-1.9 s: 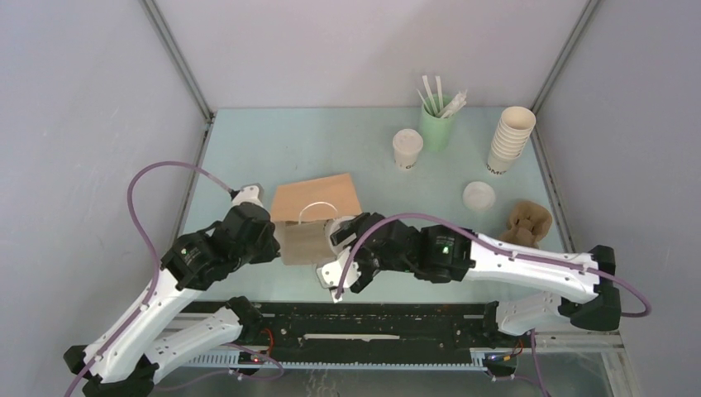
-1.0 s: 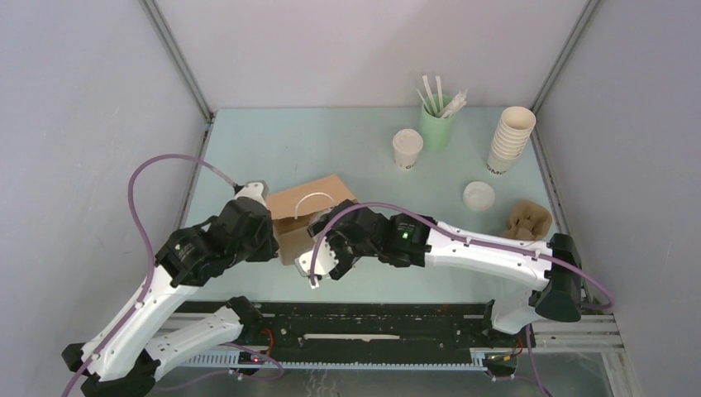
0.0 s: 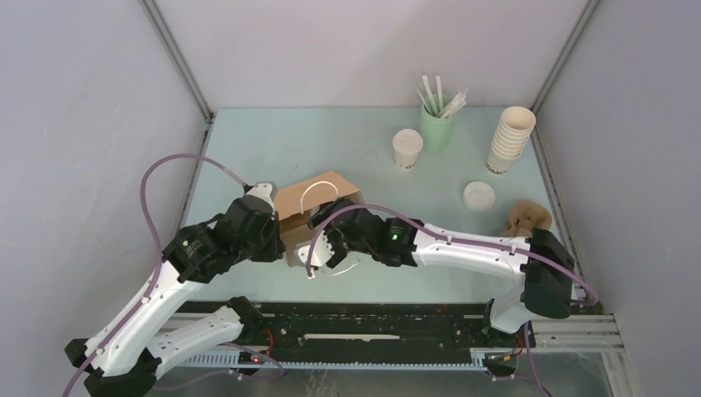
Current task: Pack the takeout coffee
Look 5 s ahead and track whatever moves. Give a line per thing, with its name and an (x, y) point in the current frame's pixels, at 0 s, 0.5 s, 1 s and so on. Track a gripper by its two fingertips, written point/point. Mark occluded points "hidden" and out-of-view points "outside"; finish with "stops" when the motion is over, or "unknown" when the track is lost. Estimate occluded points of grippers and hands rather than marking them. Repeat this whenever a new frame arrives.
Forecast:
robot's right gripper: (332, 232)/(321, 208) (331, 240)/(320, 215) (334, 249)/(324, 223) (329, 236)/(321, 211) (338, 220)/(331, 196) (338, 219)/(330, 195) (335, 219)/(328, 196) (328, 215)/(322, 191) (319, 211)/(317, 186) (315, 210)/(319, 184) (312, 208)/(319, 184)

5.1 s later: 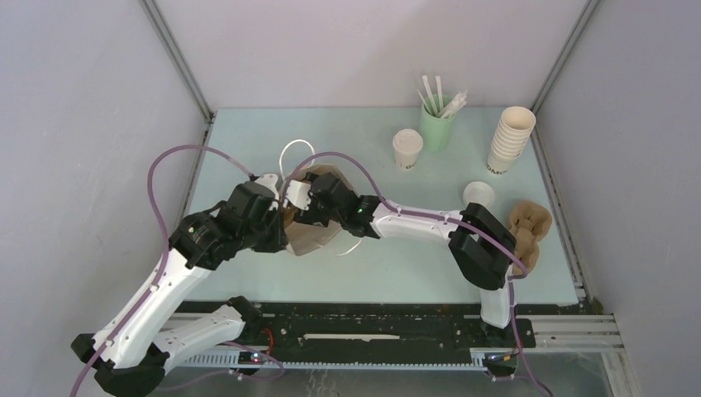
robot's right gripper: (313, 208)/(320, 184) (315, 211)/(325, 182) (325, 222)/(331, 193) (338, 218)/(352, 180) (389, 138)/(420, 128) (392, 137)/(420, 131) (397, 144)/(424, 137) (398, 141)/(423, 135) stops

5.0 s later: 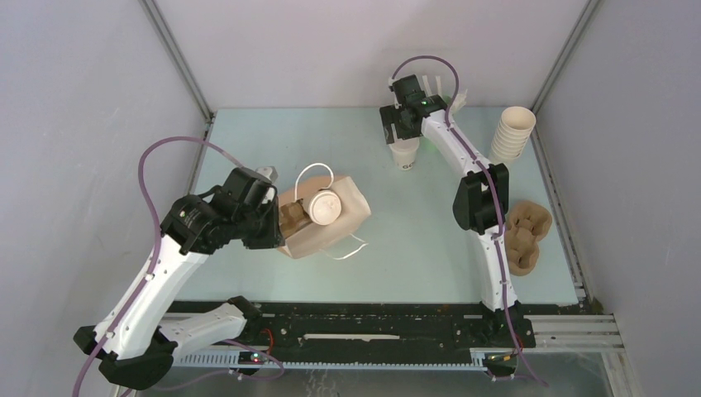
brown paper bag: (322, 216) (321, 216) (320, 219) (311, 234) (305, 243) (311, 239) stops
white lidded coffee cup: (323, 206) (321, 205) (323, 209) (325, 224) hidden hidden hidden hidden hidden hidden hidden
white lidded coffee cup: (404, 149) (405, 148) (403, 154) (361, 191) (324, 243) hidden hidden (295, 250) hidden hidden hidden
brown pulp cup carrier: (306, 214) (305, 213) (304, 216) (297, 234) (290, 246) hidden hidden hidden hidden hidden hidden
robot's left gripper: (283, 241)/(283, 241) (283, 241)/(283, 241) (284, 243)/(284, 243) (273, 263)/(273, 263) (271, 273)/(271, 273) (274, 272)/(274, 272) (275, 266)/(275, 266) (275, 265)/(275, 265) (274, 265)/(274, 265) (276, 272)/(276, 272) (275, 272)/(275, 272)
robot's right gripper: (394, 140)/(418, 134) (396, 139)/(419, 134) (404, 137)/(428, 131) (363, 207)/(372, 172) (328, 266)/(322, 226) (311, 278)/(299, 245) (311, 263)/(298, 232) (308, 268)/(291, 241) (294, 255)/(281, 230) (290, 250)/(279, 225) (289, 250)/(280, 224)

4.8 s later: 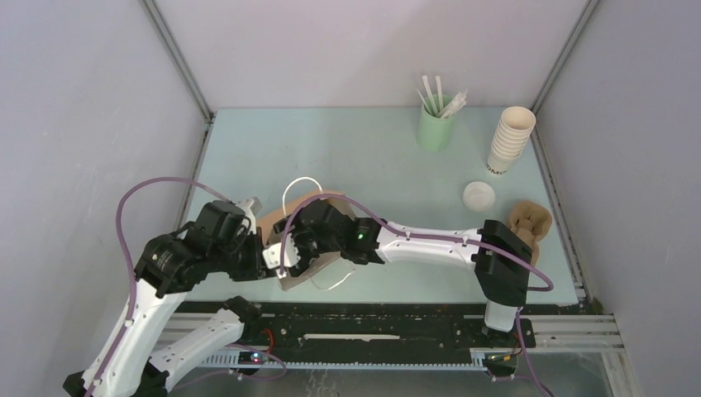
robot's left gripper: (275, 272)/(275, 272) (274, 273)/(274, 273) (272, 272)/(272, 272) (271, 274)/(271, 274) (266, 276)/(266, 276) (266, 275)/(266, 275) (272, 274)/(272, 274) (271, 274)/(271, 274) (265, 274)/(265, 274) (260, 267)/(260, 267) (272, 265)/(272, 265)
robot's right gripper: (289, 249)/(280, 223) (293, 254)/(284, 228) (284, 247)/(278, 221) (288, 248)/(282, 222) (291, 248)/(286, 222) (288, 252)/(285, 225) (280, 256)/(281, 228) (293, 250)/(295, 223) stops

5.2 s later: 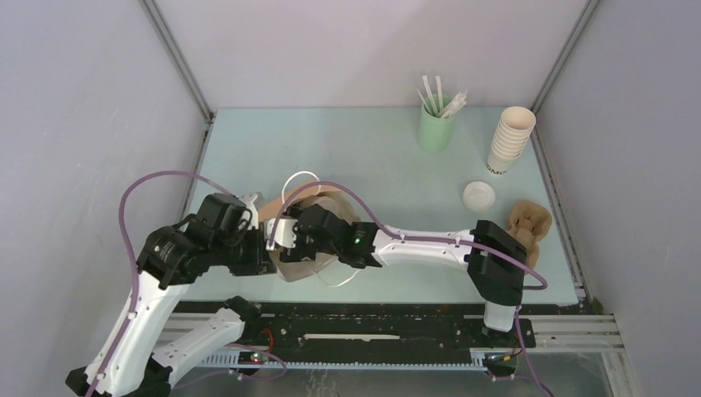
brown paper bag: (309, 231) (308, 229) (309, 234) (311, 231) (312, 230) (314, 226) (317, 219) (312, 221) (305, 222) (301, 222) (297, 218)
white lidded coffee cup: (325, 211) (322, 207) (321, 213) hidden hidden (320, 209) hidden hidden hidden (324, 226) hidden
robot's left gripper: (276, 268)/(276, 268) (273, 271)/(273, 271) (276, 270)/(276, 270) (283, 266)/(283, 266) (284, 267)/(284, 267) (281, 266)/(281, 266) (291, 251)/(291, 251) (304, 249)/(304, 249) (285, 254)/(285, 254) (250, 254)/(267, 249) (222, 231)/(248, 222)
robot's right gripper: (292, 246)/(294, 219) (291, 240)/(293, 214) (289, 253)/(292, 224) (291, 259)/(293, 225) (300, 243)/(305, 222) (292, 240)/(297, 222) (301, 226)/(307, 208) (315, 226)/(321, 207) (304, 237)/(307, 218) (290, 233)/(293, 213) (277, 226)/(281, 207)

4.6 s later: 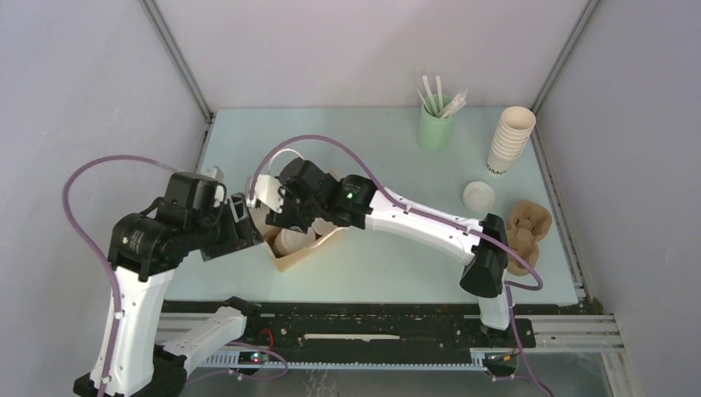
brown paper bag: (299, 222) (297, 217) (292, 216) (290, 215) (291, 214) (293, 212) (309, 210) (335, 211) (338, 211) stops
white lidded coffee cup: (324, 224) hidden hidden (310, 206) (310, 206) (311, 205) (330, 208) (362, 217) (364, 218) (367, 219) hidden
white lidded coffee cup: (295, 239) (286, 232) (281, 228) (282, 227) (283, 227) (283, 224) (298, 219) (326, 218) (328, 219) (329, 219) (325, 223)
robot's left gripper: (237, 246)/(264, 237) (215, 228)/(238, 218) (217, 235)/(238, 223) (221, 230)/(251, 213) (232, 222)/(252, 209) (239, 217)/(247, 212) (255, 211)/(258, 210) (284, 196)/(293, 193) (291, 189)/(298, 187) (292, 181)/(298, 179) (301, 176)/(301, 176)
robot's right gripper: (285, 225)/(288, 205) (285, 232)/(288, 214) (286, 220)/(293, 195) (290, 181)/(313, 151) (313, 157)/(337, 144) (322, 163)/(328, 159) (347, 176)/(347, 176) (383, 197)/(383, 197) (384, 197)/(400, 193) (367, 180)/(382, 169) (340, 202)/(343, 198)

